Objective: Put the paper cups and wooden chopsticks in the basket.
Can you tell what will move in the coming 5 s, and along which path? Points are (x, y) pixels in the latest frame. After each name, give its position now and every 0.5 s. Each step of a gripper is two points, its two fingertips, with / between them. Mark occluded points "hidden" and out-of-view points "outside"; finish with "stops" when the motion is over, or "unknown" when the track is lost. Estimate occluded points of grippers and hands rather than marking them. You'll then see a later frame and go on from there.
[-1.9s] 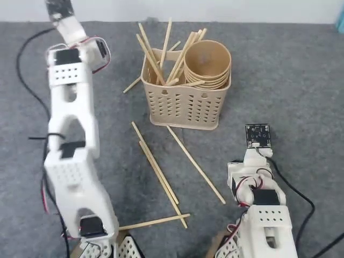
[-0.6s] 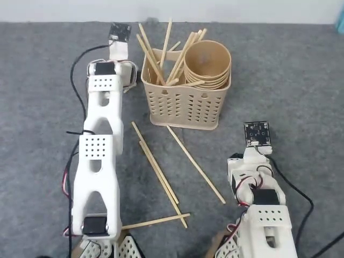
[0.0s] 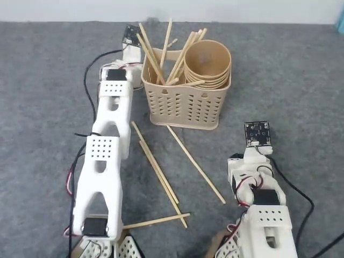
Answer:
wooden chopstick: (149, 66) (134, 67) (99, 71) (74, 61) (67, 69) (75, 96) (84, 112) (82, 110) (81, 108) stops
wooden chopstick: (196, 164) (196, 164) (196, 164) (196, 164) (196, 164) (196, 164) (196, 164) (193, 167) (178, 159) (155, 107) (155, 43)
left gripper: (127, 83)/(132, 86) (126, 82)/(130, 83) (95, 83)/(99, 84) (71, 75)/(76, 76) (63, 85)/(68, 85) (73, 115)/(78, 114) (86, 133)/(91, 131) (88, 132)/(93, 130) stops
right gripper: (232, 158)/(238, 155) (232, 158)/(238, 155) (232, 158)/(238, 155) (230, 163)/(236, 159) (225, 174)/(233, 170) (210, 175)/(220, 169) (195, 174)/(206, 167) (191, 174)/(198, 169) (179, 165)/(183, 162) (157, 118)/(162, 115) (154, 48)/(160, 46)

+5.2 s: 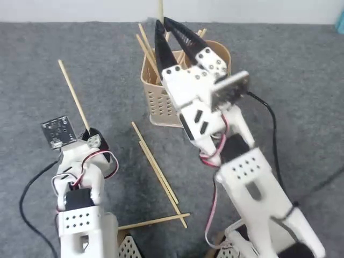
wooden chopstick: (80, 108) (80, 106) (79, 105) (79, 105) (80, 106) (100, 74) (120, 42) (138, 31) (152, 52) (166, 73) (169, 77)
wooden chopstick: (161, 20) (163, 40) (169, 65) stops
left gripper: (87, 131)/(91, 128) (86, 129)/(91, 126) (85, 127)/(90, 125) (85, 127)/(90, 125) (86, 129)/(91, 126) (103, 90)/(109, 88) (121, 51)/(127, 49) (131, 28)/(141, 26) (131, 30)/(149, 28) (132, 32)/(157, 29) (96, 63)/(121, 55)
right gripper: (158, 20)/(164, 18) (163, 29)/(173, 25) (174, 39)/(188, 32) (217, 128)/(232, 126) (209, 166)/(222, 163) (209, 163)/(219, 159) (209, 159)/(216, 155) (210, 156)/(215, 152) (212, 153)/(216, 149) (214, 151)/(218, 147) (214, 150)/(218, 146)

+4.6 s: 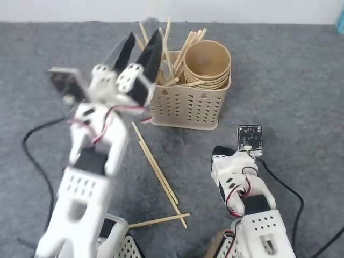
wooden chopstick: (155, 162) (155, 162) (155, 162) (155, 162) (153, 164) (128, 139) (98, 108) (67, 75) (91, 35) (119, 35) (141, 55)
wooden chopstick: (163, 184) (163, 184) (163, 184) (163, 184) (161, 186) (159, 187) stops
left gripper: (132, 32)/(159, 29) (87, 70)/(111, 62) (85, 109)/(104, 99) (122, 136)/(136, 128) (133, 137)/(139, 134) (104, 111)/(108, 108) (66, 79)/(70, 75) (30, 59)/(35, 53) (37, 11)/(44, 10) (74, 0)/(82, 0) (92, 2)/(113, 0)

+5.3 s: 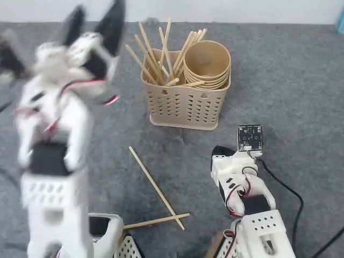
wooden chopstick: (157, 188) (157, 188) (157, 188) (157, 188) (157, 188) (156, 190) (155, 190) (145, 159) (156, 66) (160, 27) (155, 54)
left gripper: (81, 6)/(120, 0) (31, 103)/(47, 90) (53, 134)/(59, 123) (51, 140)/(57, 131) (51, 141)/(57, 133) (52, 141)/(58, 132) stops
right gripper: (214, 150)/(218, 146) (211, 153)/(215, 149) (205, 175)/(212, 171) (177, 172)/(188, 164) (159, 185)/(170, 177) (153, 194)/(162, 187) (153, 193)/(158, 190) (146, 166)/(150, 163) (153, 72)/(159, 70) (156, 29)/(163, 27) (165, 33)/(180, 29)

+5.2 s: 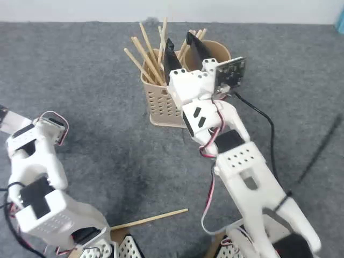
wooden chopstick: (145, 220) (145, 220) (145, 222) (145, 224) (145, 226) (144, 191) (139, 147) (144, 87) (157, 54) (155, 60) (151, 72)
right gripper: (169, 38)/(189, 32) (168, 114)/(187, 105) (165, 163)/(180, 155) (161, 195)/(169, 188) (156, 227)/(157, 222) (158, 200)/(161, 196) (153, 165)/(157, 161) (147, 109)/(152, 106) (154, 66)/(160, 64) (154, 54)/(165, 48) (164, 50)/(173, 46)

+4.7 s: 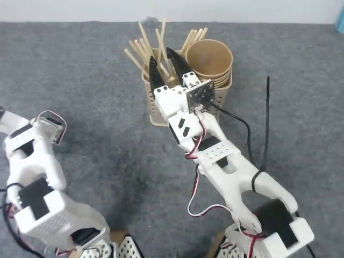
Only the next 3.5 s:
left gripper: (53, 140)/(58, 131) (53, 140)/(58, 131) (63, 136)/(68, 130) (84, 134)/(88, 131) (108, 146)/(113, 144) (119, 166)/(123, 167) (112, 173)/(116, 174) (112, 173)/(116, 174)
right gripper: (152, 56)/(167, 48) (172, 47)/(177, 45) (226, 83)/(230, 80) (241, 126)/(245, 124) (236, 164)/(240, 162) (236, 183)/(240, 181) (234, 187)/(238, 185) (240, 186)/(244, 185)

